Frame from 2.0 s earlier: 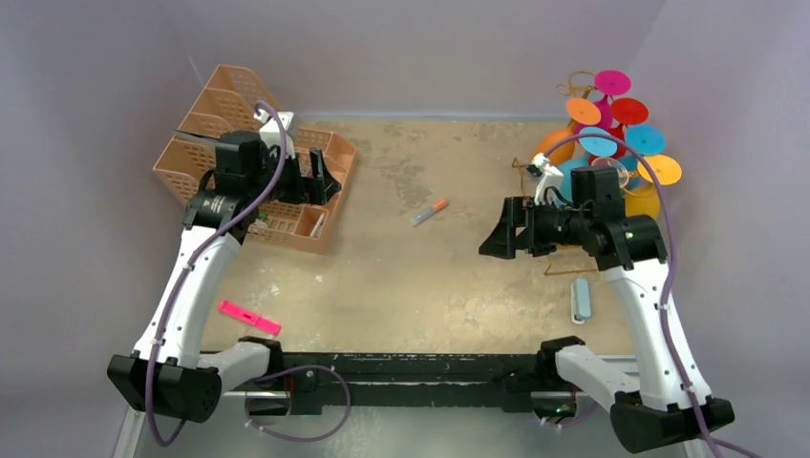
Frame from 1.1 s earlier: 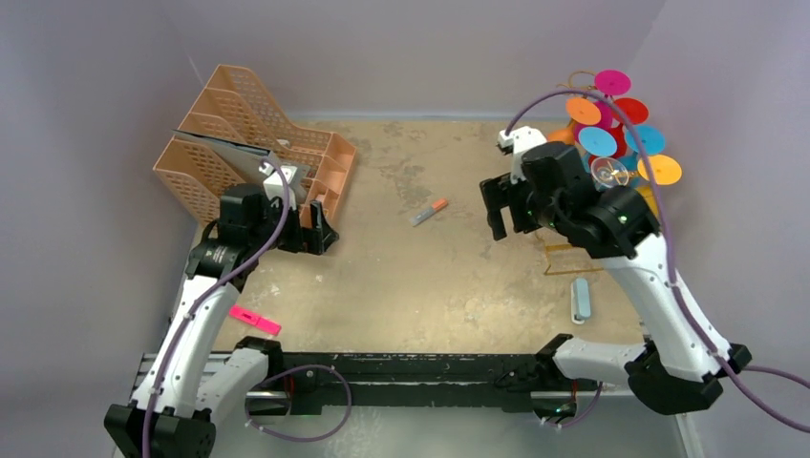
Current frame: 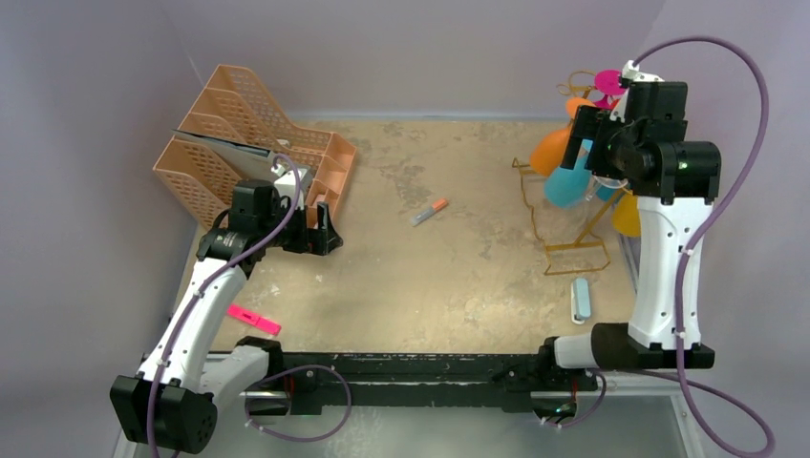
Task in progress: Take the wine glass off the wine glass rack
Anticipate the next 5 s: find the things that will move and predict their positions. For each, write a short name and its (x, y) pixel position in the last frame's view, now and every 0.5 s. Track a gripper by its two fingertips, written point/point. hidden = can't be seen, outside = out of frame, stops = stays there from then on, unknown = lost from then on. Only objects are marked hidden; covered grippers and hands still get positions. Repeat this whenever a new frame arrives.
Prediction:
clear wine glass: (592, 197) (592, 197) (592, 197) (592, 197) (591, 197) (590, 197) (587, 199) (581, 199) (567, 200) (547, 201) (502, 206)
robot's left gripper: (308, 235)/(341, 241) (308, 235)/(341, 241) (309, 236)/(341, 242) (310, 236)/(342, 242) (310, 236)/(342, 242) (310, 236)/(342, 242) (310, 236)/(342, 242) (310, 236)/(342, 242) (310, 236)/(342, 242) (311, 237)/(343, 243) (327, 236)/(355, 239)
robot's right gripper: (568, 157)/(616, 166) (576, 161)/(625, 169) (582, 164)/(632, 167) (584, 166)/(628, 167) (588, 166)/(622, 167) (586, 167)/(628, 167) (589, 171)/(627, 171) (592, 166)/(628, 167) (581, 165)/(616, 166) (565, 168)/(597, 169) (533, 169)/(560, 171)

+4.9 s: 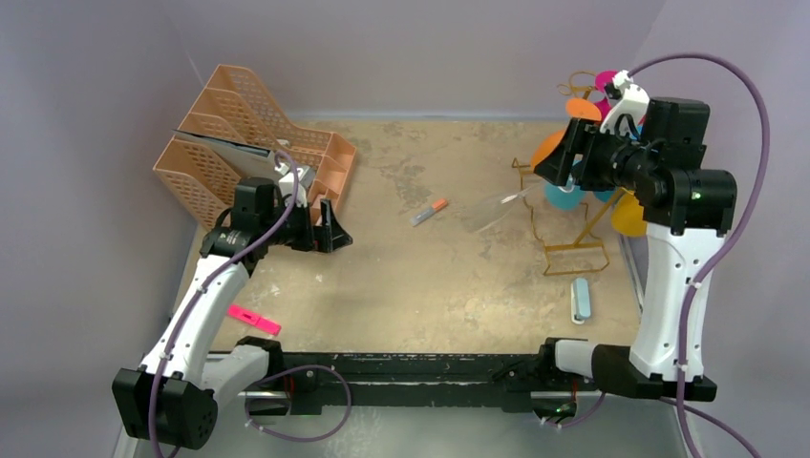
clear wine glass: (508, 202) (466, 225) (432, 248) (413, 250) (407, 254) (404, 259) (395, 268) (384, 273) stops
robot's left gripper: (321, 236)/(351, 239) (338, 238)/(361, 239) (364, 239)/(380, 257) (407, 233)/(423, 261) (424, 229)/(432, 254) (433, 246)/(433, 251) (426, 256)/(426, 260) (418, 259)/(419, 264) (415, 264)/(416, 267) (410, 256)/(411, 259) (409, 260)/(410, 263)
robot's right gripper: (539, 167)/(567, 170) (495, 190)/(519, 192) (450, 210)/(476, 206) (431, 220)/(456, 216) (429, 220)/(453, 216) (429, 224)/(453, 221) (421, 230)/(446, 229) (428, 243)/(452, 230) (429, 251)/(446, 236) (422, 259)/(433, 238) (415, 249)/(422, 225)

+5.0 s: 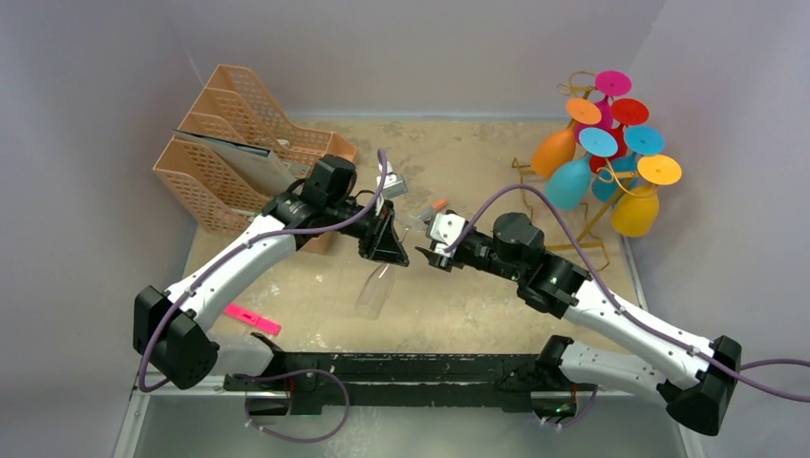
clear wine glass: (383, 275) (383, 276) (382, 277) (389, 266) (389, 248) (392, 238) (390, 244) (387, 248) (384, 250) (376, 235) (368, 215)
robot's left gripper: (409, 260)/(410, 263) (409, 265)/(409, 268) (408, 265)/(408, 267) (390, 229)/(403, 252) (335, 235)/(365, 251) (357, 247)/(378, 258) (352, 241)/(375, 257) (365, 251)/(372, 258) (371, 254)/(373, 256) (362, 242)/(364, 244) (362, 216)/(364, 218)
robot's right gripper: (414, 247)/(422, 225) (411, 234)/(415, 221) (409, 230)/(409, 229) (429, 231)/(429, 231) (453, 237)/(453, 237) (456, 237)/(456, 237) (452, 243)/(452, 243) (448, 248)/(449, 248) (444, 248)/(446, 248) (427, 249)/(453, 249) (427, 252)/(454, 245)

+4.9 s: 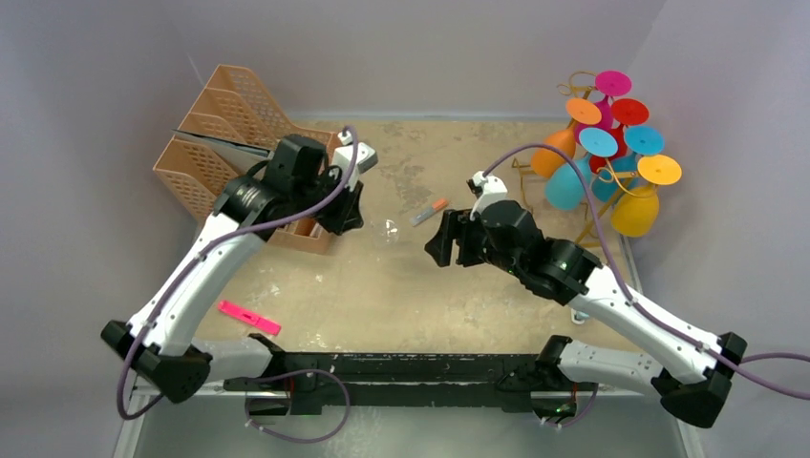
clear wine glass: (367, 216) (370, 210) (363, 207) (358, 203) stops
robot's left gripper: (359, 220)/(362, 222) (374, 213)/(376, 215) (363, 202)/(365, 203) (363, 199)/(365, 200) (359, 198)/(366, 203) (350, 176)/(377, 193) (335, 160)/(367, 181) (362, 179)/(387, 200) (378, 197)/(400, 214) (376, 196)/(398, 214) (368, 191)/(393, 210)
robot's right gripper: (427, 246)/(455, 241) (437, 269)/(463, 260) (445, 259)/(476, 249) (445, 250)/(478, 239) (445, 242)/(481, 229) (441, 239)/(477, 221) (453, 196)/(497, 178) (522, 149)/(574, 143) (574, 141)/(615, 146) (595, 132)/(620, 150) (602, 136)/(623, 154)

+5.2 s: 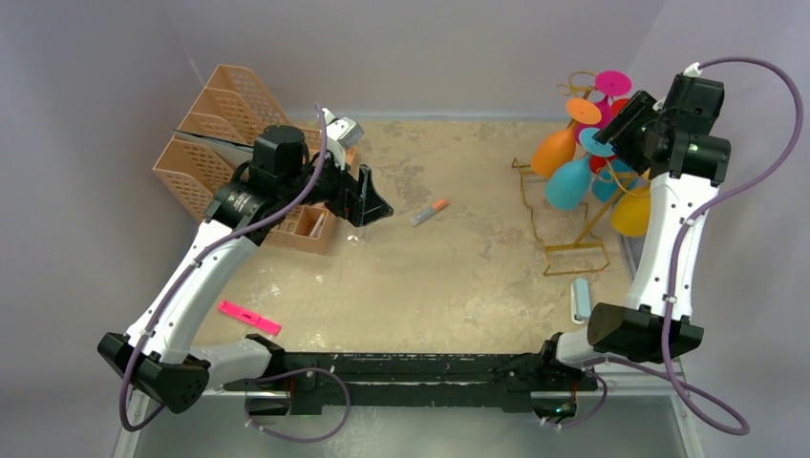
blue wine glass: (577, 172) (578, 171) (582, 171) (585, 172) (583, 171) (578, 168) (571, 164) (564, 160) (528, 174) (469, 203) (437, 211)
robot's left gripper: (367, 190)/(392, 209) (367, 191)/(391, 209) (367, 191)/(392, 209) (367, 192)/(392, 209) (367, 191)/(392, 209) (368, 191)/(393, 209) (368, 191)/(393, 209) (371, 189)/(396, 207) (378, 188)/(400, 206) (393, 194)/(408, 210) (410, 204)/(413, 211)
robot's right gripper: (599, 136)/(620, 153) (604, 137)/(614, 149) (609, 138)/(613, 144) (611, 139)/(611, 139) (607, 140)/(607, 140) (608, 138)/(608, 138) (602, 135)/(602, 135) (594, 129)/(594, 129) (544, 141)/(544, 141) (476, 180)/(476, 180) (439, 195)/(439, 195)

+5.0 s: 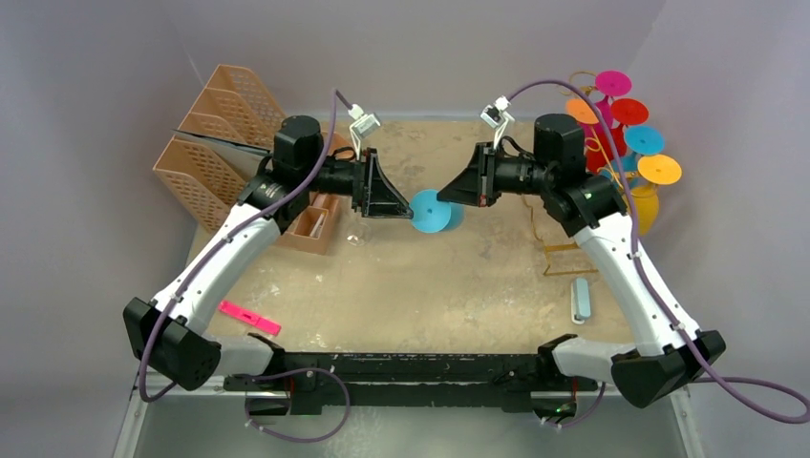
blue wine glass: (435, 211) (427, 208) (420, 200) (416, 191) (414, 186) (413, 186) (414, 187) (421, 195) (424, 195) (431, 203) (432, 213)
robot's left gripper: (410, 205)/(413, 211) (416, 210)/(417, 211) (415, 207)/(415, 208) (407, 204)/(407, 205) (407, 204)/(407, 205) (406, 205)/(407, 205) (405, 205)/(406, 210) (391, 195)/(403, 216) (378, 184)/(398, 205) stops
robot's right gripper: (438, 194)/(438, 194) (432, 191)/(432, 191) (430, 203)/(439, 198) (419, 228)/(427, 220) (411, 217)/(414, 211) (410, 213)/(410, 213) (409, 219)/(409, 219) (420, 235)/(420, 235) (428, 241)/(428, 241) (436, 252)/(436, 252) (441, 261)/(441, 261)

